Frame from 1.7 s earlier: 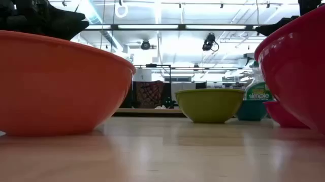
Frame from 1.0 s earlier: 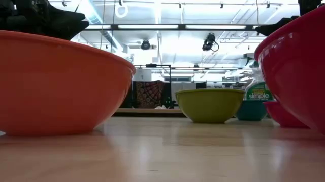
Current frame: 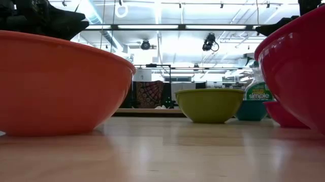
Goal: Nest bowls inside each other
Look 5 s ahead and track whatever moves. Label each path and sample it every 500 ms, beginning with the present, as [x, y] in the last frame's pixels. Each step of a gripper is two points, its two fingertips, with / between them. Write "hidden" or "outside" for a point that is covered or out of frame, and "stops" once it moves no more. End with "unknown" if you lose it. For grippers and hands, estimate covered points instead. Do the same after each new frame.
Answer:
orange bowl: [59, 83] [59, 83] [59, 83] [59, 83] [59, 83] [59, 83] [59, 83] [59, 83] [59, 83] [51, 83] [48, 82]
robot's left gripper: [89, 23]/[86, 17] [89, 23]/[86, 17] [87, 17]/[83, 8] outside [85, 9]/outside [89, 26]/[84, 15] [89, 17]/[84, 6] [92, 12]/[87, 1] [102, 13]/[98, 3] stops
robot's right gripper: [248, 19]/[249, 19] [248, 19]/[249, 19] [248, 19]/[249, 18] outside outside outside/[184, 0] outside [127, 43]/[131, 48] [140, 53]/[149, 59] [131, 62]/[141, 65] [122, 57]/[133, 62]

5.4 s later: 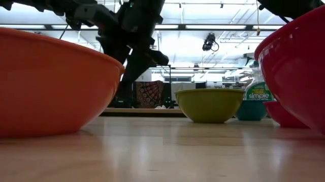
orange bowl: [50, 82] [62, 74] [94, 15] hidden [284, 10] hidden hidden hidden hidden hidden hidden
lime green bowl: [210, 105] [210, 105] [210, 105] [210, 105] [210, 105] [210, 105] [210, 105] [210, 105] [210, 105] [210, 105] [207, 92]
large red bowl: [301, 70] [301, 70] [301, 70] [301, 70] [301, 70] [298, 70] [296, 70] stops
robot's left gripper: [101, 13]/[97, 4] [100, 12]/[97, 3] [89, 3]/outside [88, 7]/outside [88, 10]/outside [88, 11]/[82, 0] [88, 10]/outside [91, 13]/[86, 2] stops
robot's right gripper: [120, 74]/[131, 78] [123, 75]/[124, 75] [145, 22]/[145, 22] outside outside outside/[324, 37] [300, 27]/[305, 30] [245, 61]/[255, 61] [236, 79]/[251, 80] [232, 91]/[240, 91] [224, 90]/[224, 90]

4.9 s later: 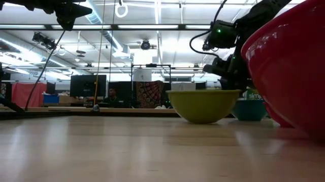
lime green bowl: [204, 106] [220, 37] [265, 20] [295, 30] hidden hidden hidden hidden hidden hidden hidden
robot's left gripper: [91, 12]/[86, 1] [91, 15]/[86, 5] [91, 15]/[86, 5] [91, 15]/[86, 5] [91, 15]/[86, 5] [91, 14]/[86, 3] [91, 13]/[86, 2] [91, 16]/[86, 6] [90, 21]/[85, 11] stops
robot's right gripper: [224, 94]/[224, 94] [218, 53]/[218, 53] [293, 24]/[293, 25] outside outside [302, 31]/[310, 33] [249, 63]/[254, 60] [270, 33]/[269, 38] [324, 26]/[319, 32] outside outside

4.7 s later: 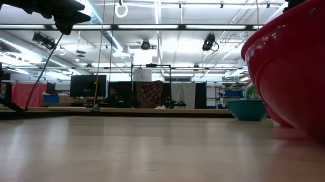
teal bowl: [249, 110] [249, 110] [249, 110] [249, 110] [249, 110] [252, 98] [265, 55] [279, 18] hidden hidden hidden
robot's left gripper: [90, 19]/[85, 9] [90, 19]/[85, 9] [91, 15]/[86, 5] [91, 14]/[86, 4] [91, 14]/[86, 4] [91, 14]/[86, 4] [91, 14]/[86, 4] [91, 15]/[86, 6] [91, 14]/[86, 4] [92, 12]/[87, 3] [91, 15]/[86, 5]
robot's right gripper: outside outside [257, 52]/[262, 48] [249, 80]/[252, 73] [247, 93]/[247, 85] [250, 91]/[250, 90] [253, 34]/[253, 34] outside outside outside outside

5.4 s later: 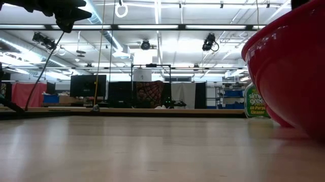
small pink bowl: [294, 114] [294, 114] [294, 114] [294, 114] [294, 114] [294, 114] [294, 114] [294, 114] [282, 114] [255, 113] [247, 113]
robot's left gripper: [91, 15]/[86, 6] [91, 15]/[86, 5] [91, 15]/[86, 5] [91, 14]/[86, 4] [95, 18]/[91, 8] [96, 15]/[92, 6] stops
robot's right gripper: outside [307, 14]/[306, 19] [278, 35]/[280, 35] [286, 70]/[294, 68] [282, 84]/[286, 80] [278, 101]/[275, 95] [236, 94]/[236, 91] [305, 58]/[308, 58] [318, 87]/[319, 85] [266, 95]/[269, 94] [248, 88]/[251, 86]

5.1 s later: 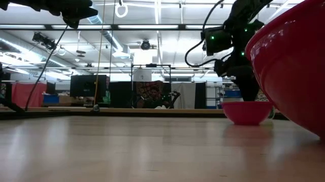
small pink bowl: [246, 113] [239, 88] [232, 64] [228, 50] hidden hidden hidden hidden hidden hidden hidden
robot's left gripper: [97, 12]/[92, 4] [97, 12]/[92, 4] [97, 12]/[92, 4] [96, 16]/[91, 8] [96, 15]/[92, 6] [96, 14]/[92, 5] [96, 14]/[92, 5] [97, 7]/outside outside [86, 8]/outside [82, 14]/[78, 5]
robot's right gripper: [246, 90]/[249, 88] [247, 99]/[249, 98] [234, 82]/[234, 82] [236, 25]/[236, 26] [317, 12]/[316, 14] outside outside [295, 33]/[294, 38] [237, 9]/[237, 17] [248, 19]/[248, 25] [253, 27]/[252, 32]

